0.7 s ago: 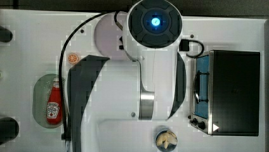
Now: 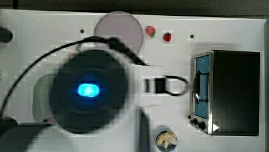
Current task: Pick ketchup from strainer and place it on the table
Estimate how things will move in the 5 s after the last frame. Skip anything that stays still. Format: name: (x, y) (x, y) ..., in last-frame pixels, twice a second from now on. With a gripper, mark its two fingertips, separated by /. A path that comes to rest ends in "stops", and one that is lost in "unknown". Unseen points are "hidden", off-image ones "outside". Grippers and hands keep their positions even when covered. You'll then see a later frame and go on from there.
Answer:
red ketchup bottle: (55, 103) (55, 103) (55, 103) (55, 103) (55, 103) (53, 102) (51, 102) (45, 101) (32, 100) (49, 80) hidden
gripper: (130, 97)/(106, 75) (71, 97)/(46, 88) (34, 110)/(9, 108) (45, 110)/(23, 111) (57, 113)/(37, 113) (59, 109)/(40, 109) (60, 108)/(47, 107) (49, 109)/(35, 107) (28, 107)/(12, 103) (45, 93)/(28, 89) (111, 61)/(97, 52)

